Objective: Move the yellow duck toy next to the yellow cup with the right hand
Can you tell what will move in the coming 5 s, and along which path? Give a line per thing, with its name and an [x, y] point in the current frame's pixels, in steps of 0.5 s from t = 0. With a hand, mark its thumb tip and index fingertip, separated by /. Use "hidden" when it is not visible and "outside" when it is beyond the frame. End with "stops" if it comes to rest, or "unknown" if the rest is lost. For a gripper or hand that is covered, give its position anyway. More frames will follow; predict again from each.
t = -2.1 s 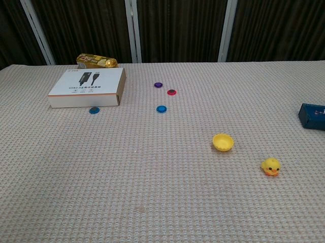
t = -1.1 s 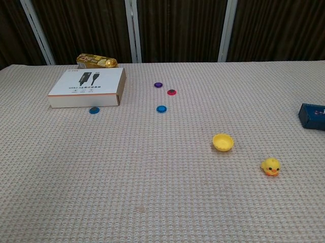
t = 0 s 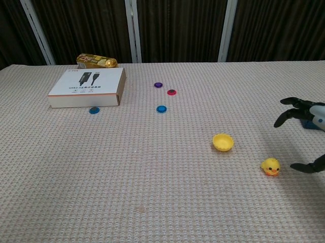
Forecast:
yellow duck toy: [271, 167] [271, 167] [271, 167] [271, 167] [271, 167] [271, 166] [272, 166] [274, 165] [274, 163] [263, 153] [240, 139]
right robot hand: [291, 166]/[275, 126] [267, 176]/[255, 146] [254, 177]/[246, 152] [255, 174]/[249, 155] [264, 173]/[258, 156] [266, 174]/[262, 159] [269, 173]/[261, 154] [274, 174]/[263, 150] [275, 172]/[269, 155] [265, 161]/[258, 144] [242, 147]/[236, 130]

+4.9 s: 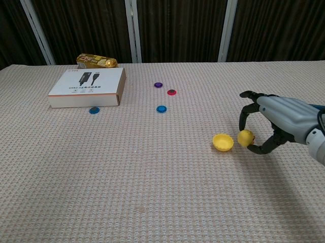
yellow duck toy: [246, 138] [223, 140] [220, 139] [224, 136] [222, 138] stops
right robot hand: [248, 147]/[242, 130] [224, 147]/[218, 132] [222, 146]/[215, 131] [226, 143]/[220, 129] [224, 145]/[218, 131] [224, 146]/[217, 131] [225, 144]/[218, 129] [227, 143]/[220, 127] [229, 140]/[220, 124] [263, 135]/[241, 86] outside

